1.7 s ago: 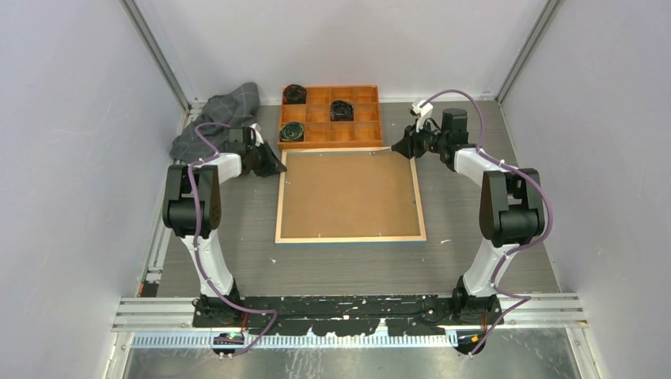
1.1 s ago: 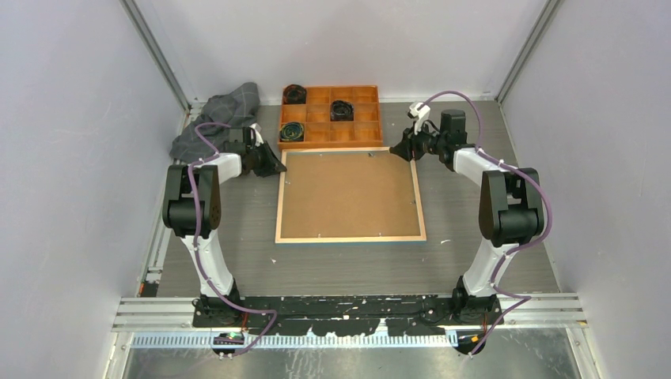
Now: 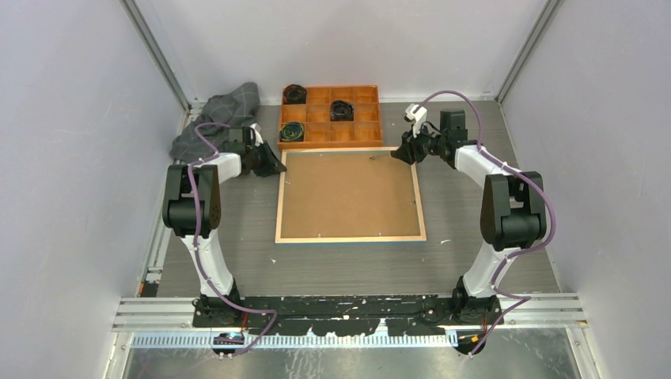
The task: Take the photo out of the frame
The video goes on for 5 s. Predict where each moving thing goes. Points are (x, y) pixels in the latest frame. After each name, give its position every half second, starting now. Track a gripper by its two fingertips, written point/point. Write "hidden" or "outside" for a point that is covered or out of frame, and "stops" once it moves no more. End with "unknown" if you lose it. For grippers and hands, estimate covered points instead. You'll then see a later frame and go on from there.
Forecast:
black and yellow screwdriver: (393, 155) (382, 146) (371, 137) (352, 144) (345, 144) (344, 148) (348, 157) stops
robot's right gripper: (394, 155)/(399, 149) (394, 151)/(399, 146) (370, 135)/(375, 130) (353, 144)/(358, 140) (343, 143)/(349, 138) (350, 156)/(354, 149) (358, 166)/(362, 160) stops

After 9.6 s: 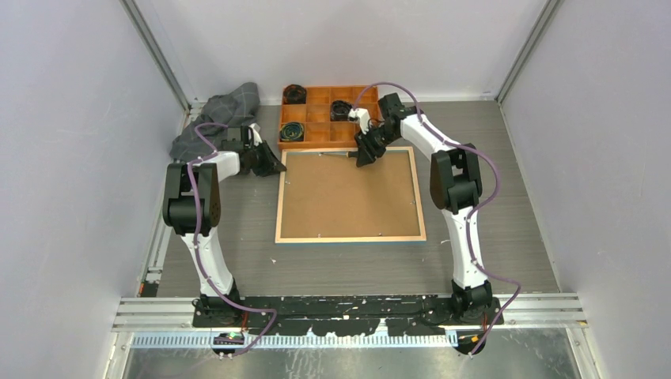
robot's right gripper: (356, 166)/(360, 161) (356, 169)/(359, 163) (340, 180)/(343, 175) (358, 161)/(361, 156) (356, 164)/(359, 159) (357, 164)/(360, 159) (356, 165)/(359, 160) (350, 173)/(352, 168) (358, 164)/(361, 159) stops

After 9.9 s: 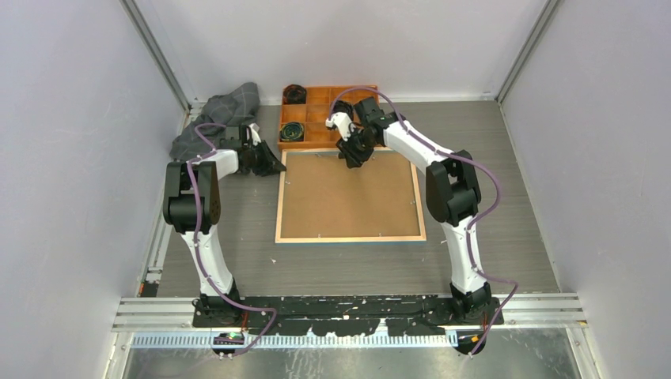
black and yellow screwdriver: (340, 156) (339, 159) (343, 164) (349, 169) (365, 169) (377, 173) (366, 187) (361, 198) (362, 201) (363, 196) (359, 185)
robot's left gripper: (282, 171)/(285, 169) (282, 171)/(285, 169) (282, 171)/(285, 169) (283, 171)/(285, 169) (282, 171)/(285, 169) (278, 174)/(289, 166) (282, 139)/(295, 142) (333, 174)/(335, 201) (339, 193)/(339, 205) (340, 200)/(340, 201) (338, 183)/(338, 184)
robot's right gripper: (349, 166)/(353, 160) (348, 169)/(352, 162) (352, 174)/(356, 168) (359, 179)/(363, 172) (373, 184)/(379, 177) (390, 187)/(397, 180) (379, 203)/(383, 196) (375, 213)/(376, 208) (378, 219)/(377, 214) (374, 209)/(377, 202) (367, 189)/(376, 175)

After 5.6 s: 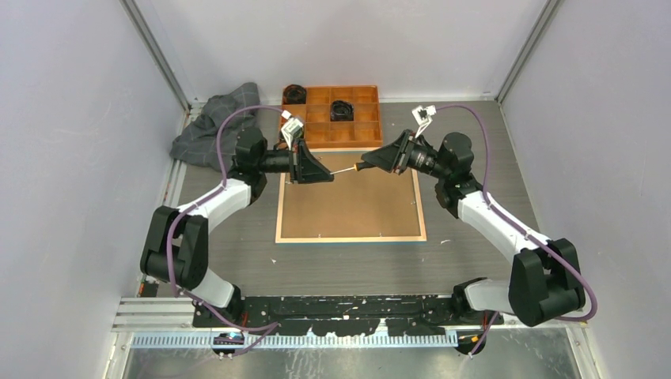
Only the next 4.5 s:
wooden picture frame: (350, 195) (350, 195) (350, 195) (350, 195) (350, 195) (354, 198) (364, 206) stops
black and yellow screwdriver: (351, 169) (334, 141) (320, 147) (315, 152) (311, 151) (316, 153) (327, 153) (331, 152) (331, 158) (329, 159)
robot's left gripper: (334, 177)/(334, 177) (286, 148)/(295, 148) (262, 159)/(280, 156) (271, 167)/(288, 167) (273, 168)/(285, 167) (284, 170)/(288, 169) (304, 172)/(308, 172) stops
robot's right gripper: (362, 157)/(365, 156) (343, 128)/(349, 129) (324, 133)/(332, 135) (315, 138)/(323, 141) (312, 142)/(319, 146) (319, 145)/(326, 149) (332, 139)/(340, 143) (333, 142)/(341, 147) (333, 147)/(341, 152) (331, 150)/(339, 154)

